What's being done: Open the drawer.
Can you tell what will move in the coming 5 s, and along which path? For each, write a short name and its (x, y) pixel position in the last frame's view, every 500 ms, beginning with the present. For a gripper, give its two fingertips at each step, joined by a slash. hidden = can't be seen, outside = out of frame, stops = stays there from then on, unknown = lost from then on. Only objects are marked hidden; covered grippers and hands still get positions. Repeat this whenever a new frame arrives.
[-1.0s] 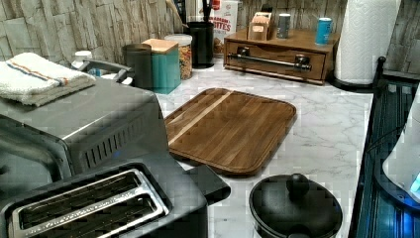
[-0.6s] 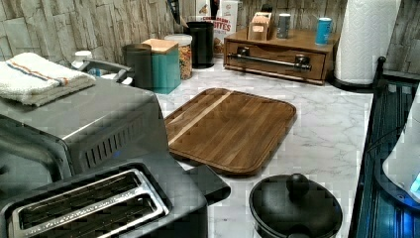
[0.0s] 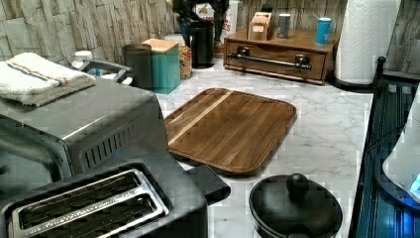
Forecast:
black two-finger robot gripper: (188, 45)/(221, 41) (221, 53)/(241, 49) (245, 50)/(262, 45) (251, 49)/(263, 41) (245, 52)/(255, 41) (245, 53)/(255, 42) (248, 58)/(259, 47) (250, 65)/(260, 53) (253, 73)/(263, 60) (253, 76)/(264, 63) (256, 84)/(266, 71)

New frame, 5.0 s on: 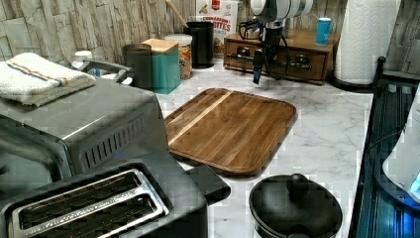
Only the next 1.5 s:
wooden drawer with metal bar handle: (280, 55) (273, 61) (267, 65) (262, 70)
black two-finger robot gripper: (256, 84)/(266, 71) (246, 88)/(257, 74) (236, 92)/(248, 78) (226, 95)/(239, 81)

